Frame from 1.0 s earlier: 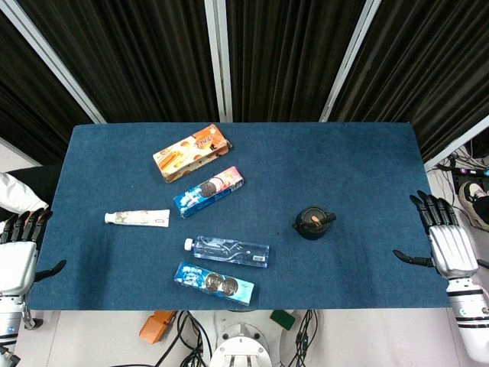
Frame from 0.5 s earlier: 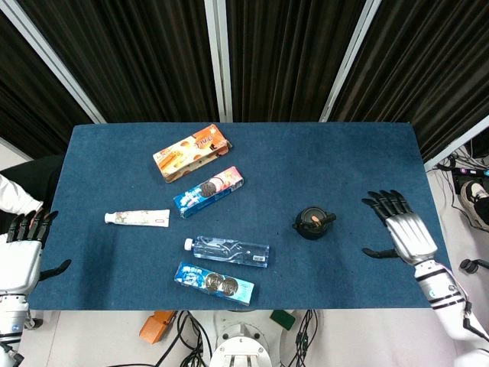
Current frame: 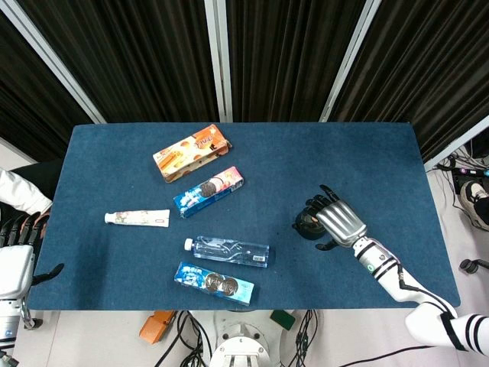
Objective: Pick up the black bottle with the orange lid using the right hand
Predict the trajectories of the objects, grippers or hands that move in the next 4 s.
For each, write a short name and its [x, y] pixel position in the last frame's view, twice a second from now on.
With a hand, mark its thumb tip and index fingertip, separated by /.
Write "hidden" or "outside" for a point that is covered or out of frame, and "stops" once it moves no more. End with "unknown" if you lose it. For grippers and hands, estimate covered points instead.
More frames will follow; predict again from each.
black teapot-like bottle with orange lid: [313, 223] [312, 223] [312, 223] [310, 228] [311, 226] [320, 221] [322, 221] [314, 219] [304, 217]
right robot hand: [316, 246]/[305, 210] [316, 247]/[308, 218] [317, 252]/[312, 225] [313, 251]/[312, 227] [300, 242]/[308, 225] [311, 232]/[314, 219] [318, 228]/[317, 217] [311, 228]/[309, 215] [297, 227]/[297, 215]

